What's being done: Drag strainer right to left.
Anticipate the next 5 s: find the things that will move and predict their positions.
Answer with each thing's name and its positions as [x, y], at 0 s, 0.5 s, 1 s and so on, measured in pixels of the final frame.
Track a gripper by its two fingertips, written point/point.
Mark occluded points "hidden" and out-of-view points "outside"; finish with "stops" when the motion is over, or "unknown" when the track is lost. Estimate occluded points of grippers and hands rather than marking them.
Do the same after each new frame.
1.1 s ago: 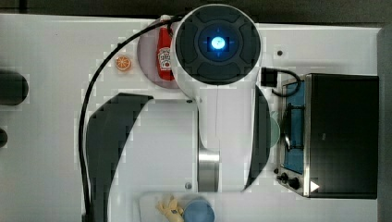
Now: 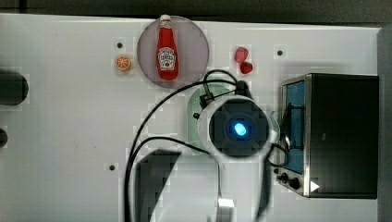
green oval strainer: [213, 123] [213, 123] [213, 123] [209, 126] [194, 127] [169, 128] [146, 131] [123, 133] [104, 134] [91, 137] [75, 140]
gripper: [219, 145]/[207, 111] [202, 160]/[198, 133] [194, 148]/[192, 123] [192, 152]/[191, 127] [172, 146]/[170, 120] [145, 143]/[142, 118] [128, 145]/[126, 122] [104, 150]/[103, 125] [81, 144]/[82, 119] [69, 146]/[71, 121] [56, 155]/[56, 130]

